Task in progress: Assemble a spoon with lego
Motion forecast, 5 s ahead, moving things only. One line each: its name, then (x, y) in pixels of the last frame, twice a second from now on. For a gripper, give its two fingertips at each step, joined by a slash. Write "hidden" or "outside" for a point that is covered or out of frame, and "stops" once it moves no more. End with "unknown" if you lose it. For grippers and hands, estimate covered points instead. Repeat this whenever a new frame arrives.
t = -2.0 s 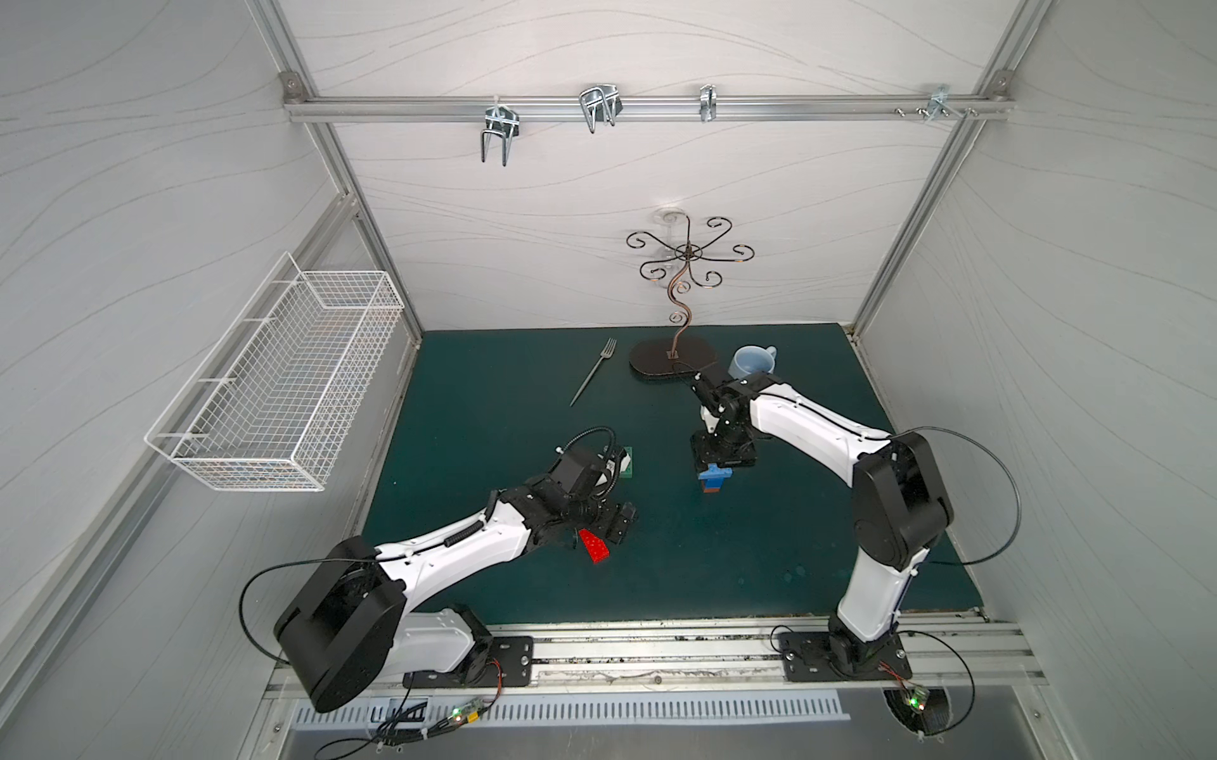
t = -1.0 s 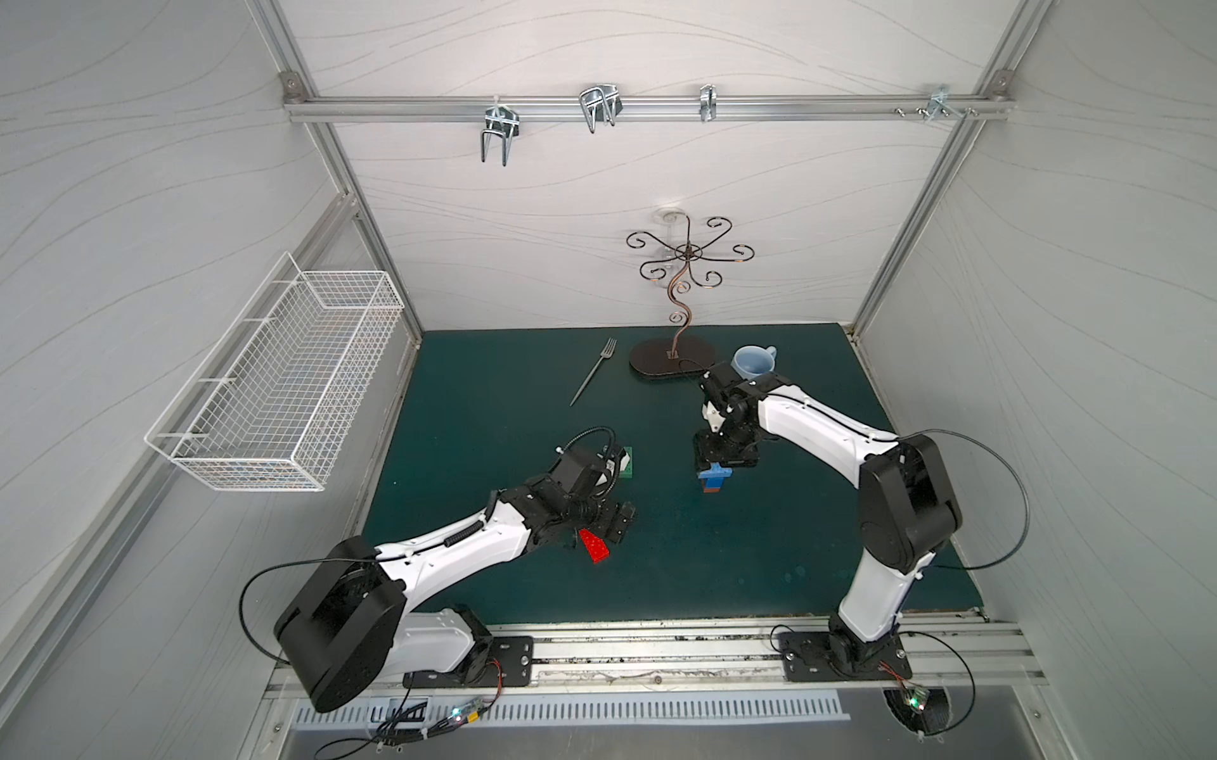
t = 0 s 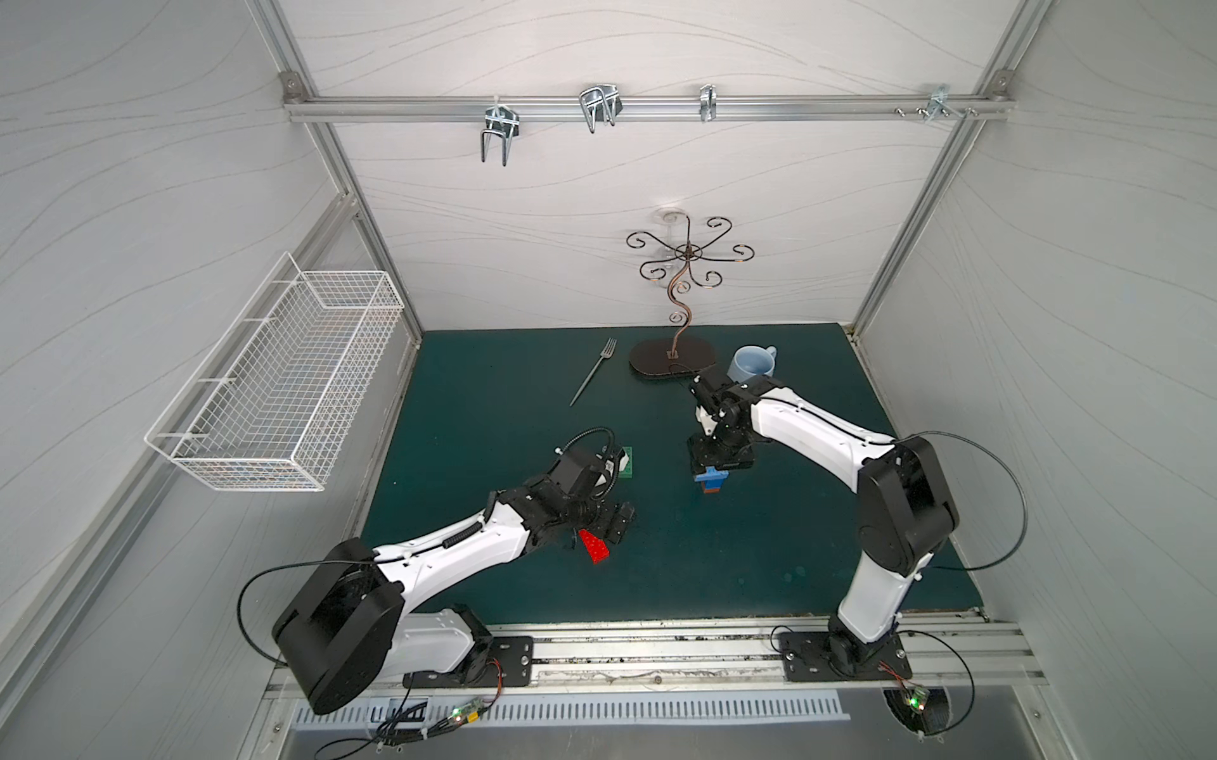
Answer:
left gripper: (614, 543)/(593, 534) (614, 543)/(593, 534) (614, 543)/(593, 534) (614, 543)/(593, 534) (614, 545)/(593, 536) (614, 545)/(593, 536) (612, 544)/(592, 535) (615, 532)/(595, 523) (626, 503)/(603, 496) (615, 514)/(591, 508) (607, 521)/(586, 515)
right gripper: (696, 471)/(723, 469) (699, 470)/(724, 468) (700, 469)/(724, 467) (698, 469)/(724, 467) (697, 470)/(725, 468) (695, 473)/(728, 469) (695, 468)/(732, 464) (704, 455)/(734, 447) (723, 435)/(734, 416) stops

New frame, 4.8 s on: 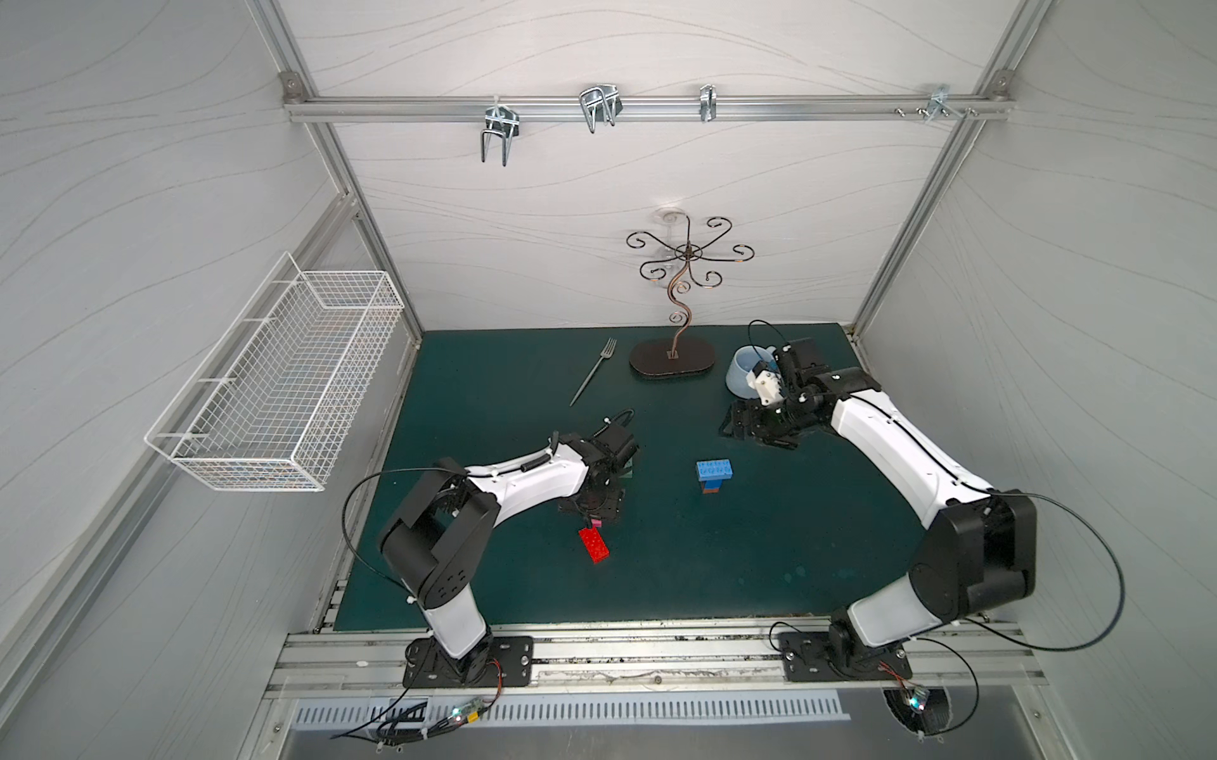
small pink lego brick: (593, 517) (593, 517) (606, 491) hidden hidden hidden hidden hidden hidden hidden hidden
left gripper: (608, 521)/(584, 515) (605, 521)/(586, 516) (617, 494)/(597, 488) (638, 473)/(618, 467) (660, 465)/(640, 462) (681, 458)/(662, 458) (690, 460)/(671, 462) (698, 462)/(679, 464) (705, 464)/(687, 467) stops
right gripper: (719, 431)/(732, 414) (721, 435)/(732, 416) (740, 428)/(756, 435) (746, 433)/(762, 457) (733, 448)/(745, 471) (721, 464)/(728, 484) stops

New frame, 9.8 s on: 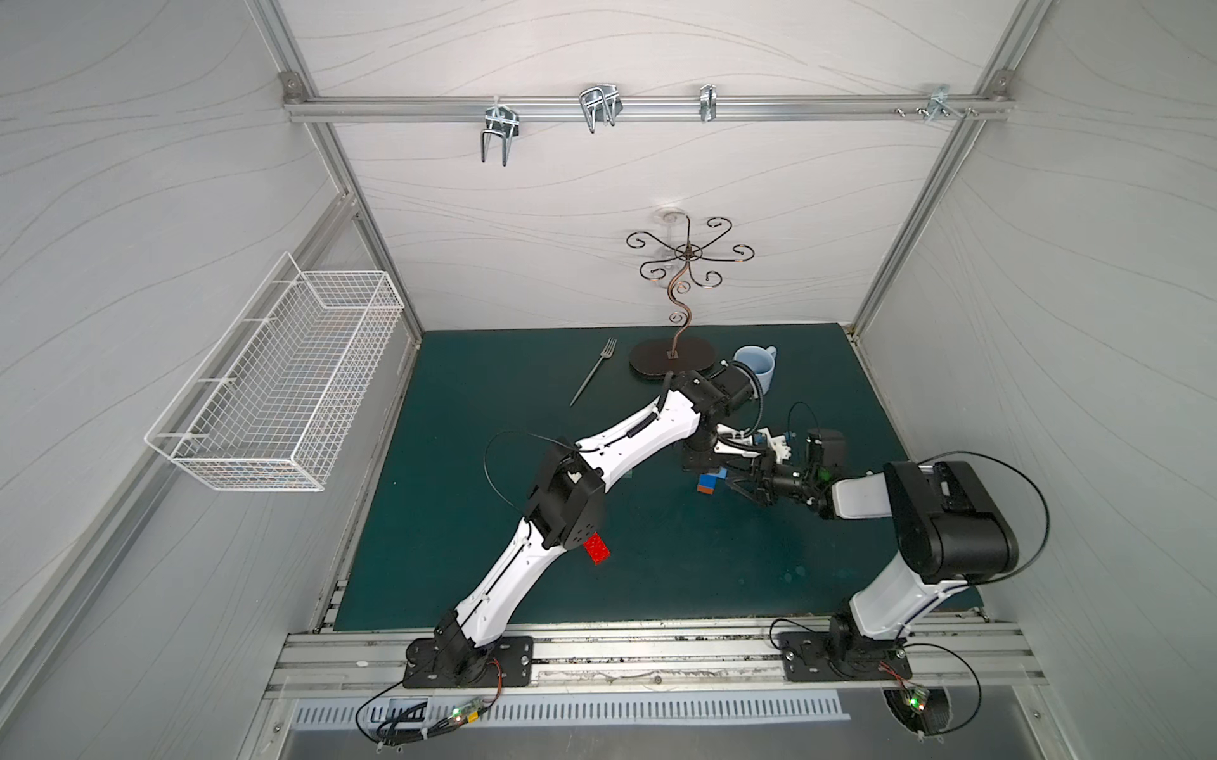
blue and orange lego stack: (709, 477) (706, 469) (701, 466) (700, 465) (700, 465) (702, 462) (706, 452) (703, 459) (687, 450) stops
small pink lego brick: hidden hidden (673, 465) (673, 465) (673, 465) (677, 454) (685, 441) (684, 445) (666, 438) (672, 434) (678, 442)
left gripper: (711, 469)/(690, 471) (695, 472)/(674, 474) (685, 455)/(662, 464) (622, 405)/(610, 433) (608, 422)/(601, 450) (607, 426)/(599, 454) (603, 434)/(596, 464) (608, 453)/(597, 485) stops
right gripper: (717, 465)/(724, 484) (717, 461)/(724, 481) (718, 449)/(731, 467) (702, 445)/(713, 469) (692, 454)/(707, 475) (690, 448)/(707, 469) (701, 450)/(717, 476) (693, 466)/(712, 460) (677, 460)/(696, 452) stops

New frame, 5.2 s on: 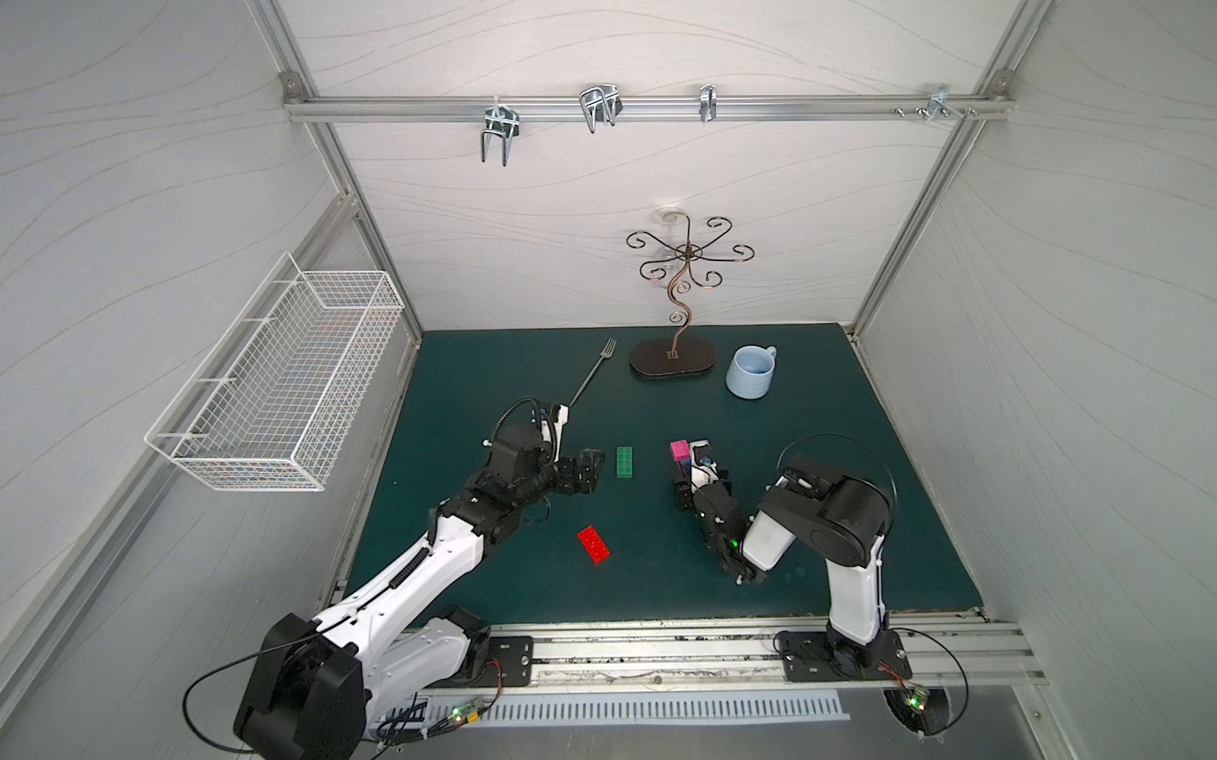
left gripper: (603, 454)/(591, 490) (600, 464)/(591, 499) (596, 473)/(591, 508) (616, 450)/(612, 480) (639, 432)/(636, 454) (655, 424)/(651, 443) (658, 431)/(651, 452) (664, 452)/(654, 473) (688, 461)/(676, 483) (695, 455)/(684, 479) (687, 448)/(675, 470)
right gripper: (675, 479)/(702, 465) (679, 474)/(708, 473) (683, 469)/(714, 480) (732, 429)/(744, 452) (767, 391)/(760, 414) (762, 386)/(754, 406) stops

